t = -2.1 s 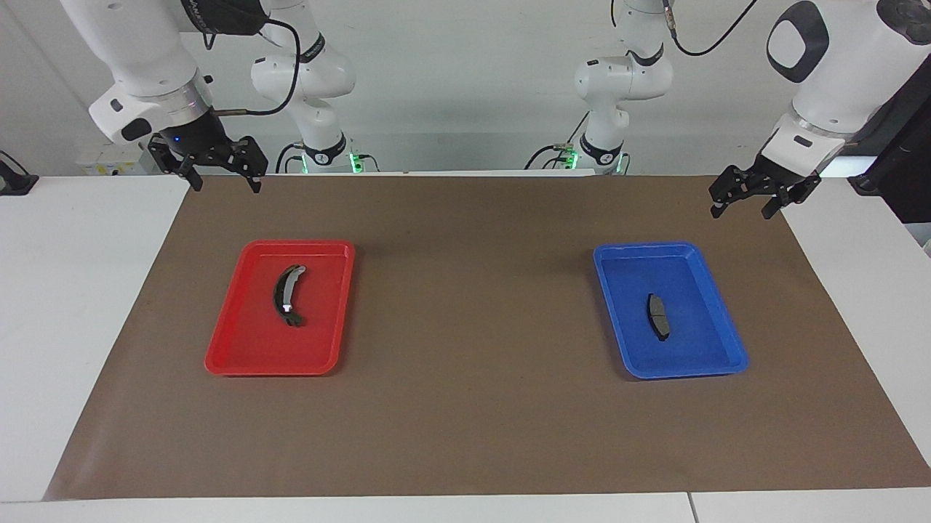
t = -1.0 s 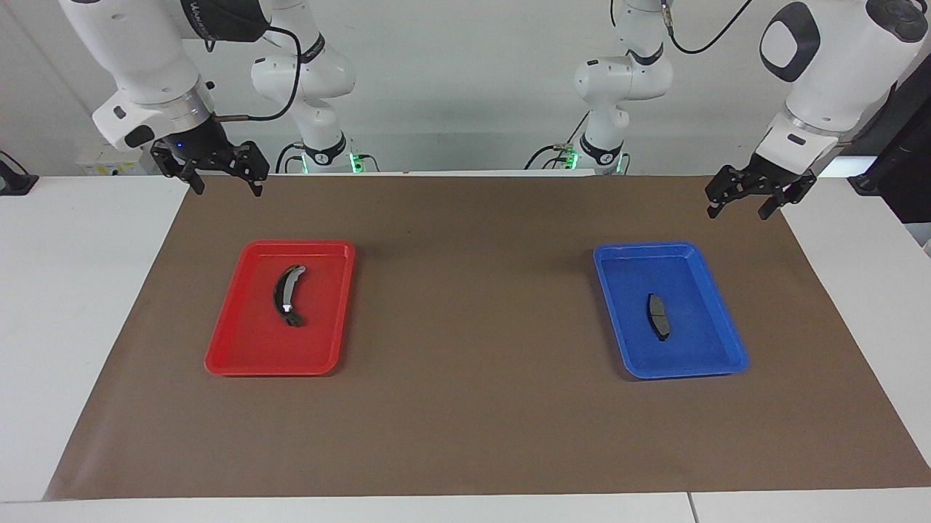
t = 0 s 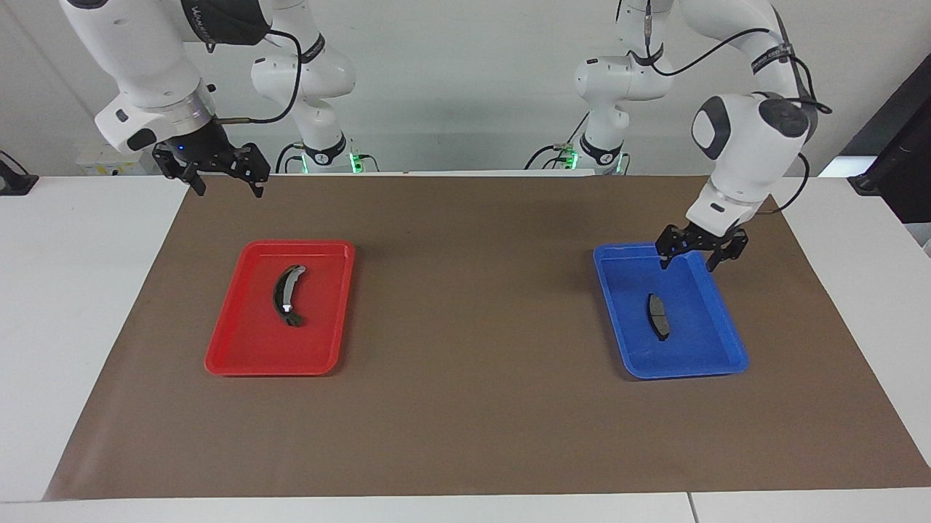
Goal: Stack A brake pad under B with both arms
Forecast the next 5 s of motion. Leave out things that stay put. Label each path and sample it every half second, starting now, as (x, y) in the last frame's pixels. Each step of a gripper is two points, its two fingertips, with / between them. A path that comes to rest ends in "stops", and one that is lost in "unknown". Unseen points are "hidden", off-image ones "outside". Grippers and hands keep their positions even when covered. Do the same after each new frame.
small dark brake pad: (659, 315) (659, 315) (659, 315) (661, 314) (655, 293) (591, 267) (506, 276) (477, 296) stops
long curved brake pad: (289, 295) (289, 295) (289, 295) (289, 295) (289, 295) (289, 295) (289, 295) (294, 292) (326, 290) (386, 295) (447, 301)
robot's left gripper: (666, 267)/(708, 269) (640, 307)/(676, 309) (647, 309)/(670, 310) (648, 311)/(667, 312) (659, 283)/(675, 283) (583, 255)/(600, 256) (485, 263)/(501, 263) (460, 300)/(488, 300) (495, 285)/(536, 281) (602, 266)/(647, 263) (681, 219)/(729, 222)
robot's right gripper: (203, 191)/(257, 193) (210, 209)/(262, 210) (234, 264)/(279, 263) (253, 285)/(295, 284) (261, 296)/(302, 294) (262, 300)/(302, 297) (269, 302)/(296, 300) (277, 297)/(295, 295) (308, 290)/(328, 288) (371, 299)/(391, 295) (432, 313)/(449, 308)

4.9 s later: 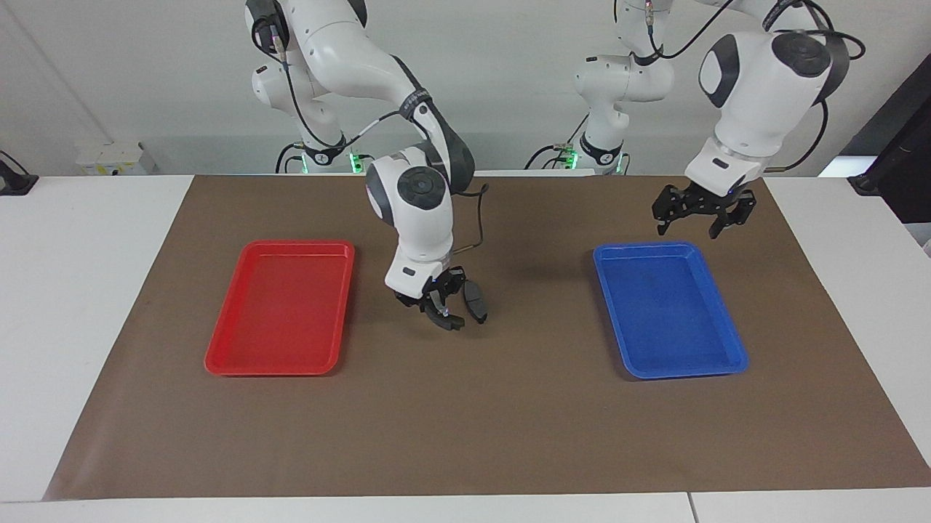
long curved brake pad: (439, 302) (469, 299) stops
robot's left gripper: (664, 232)/(711, 235) (721, 186)/(772, 190) (712, 186)/(761, 191) stops
robot's right gripper: (421, 309)/(440, 304) (453, 310)/(470, 303) (460, 311)/(476, 305) (458, 311)/(474, 305) (455, 312)/(481, 304) (448, 305)/(486, 295) (354, 273)/(402, 273) (272, 229)/(321, 237) (203, 192)/(254, 199) (200, 190)/(252, 196) (196, 181)/(248, 188)

